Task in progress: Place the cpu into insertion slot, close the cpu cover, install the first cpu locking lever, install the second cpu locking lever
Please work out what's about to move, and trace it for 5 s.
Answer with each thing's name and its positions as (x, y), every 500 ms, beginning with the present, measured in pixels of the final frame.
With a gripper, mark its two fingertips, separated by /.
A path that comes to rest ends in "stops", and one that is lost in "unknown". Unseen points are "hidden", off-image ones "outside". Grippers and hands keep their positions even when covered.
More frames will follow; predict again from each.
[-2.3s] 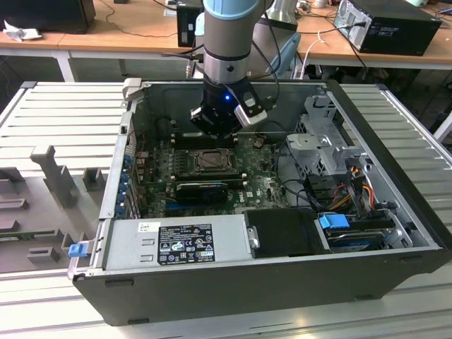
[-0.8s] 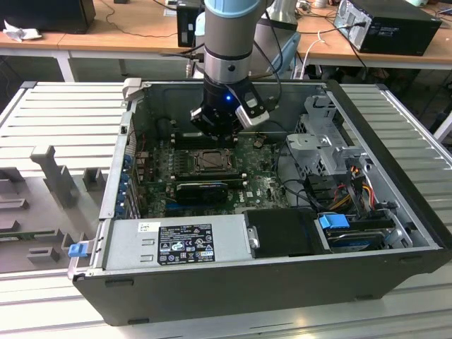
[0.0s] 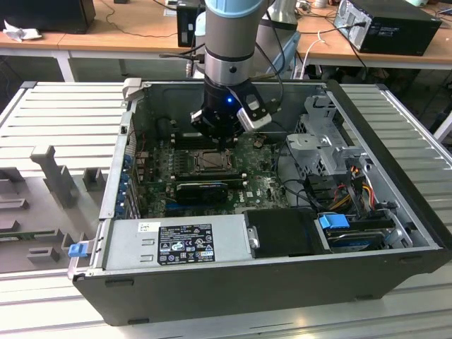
gripper: (221, 150)/(221, 150) (221, 149)/(221, 149) (221, 150)/(221, 150) (221, 149)/(221, 149) (222, 150)/(222, 150) (222, 153)/(222, 153) (222, 157)/(222, 157) (221, 162)/(221, 162) (217, 164)/(216, 164) (205, 166)/(204, 166) (204, 169)/(203, 170)

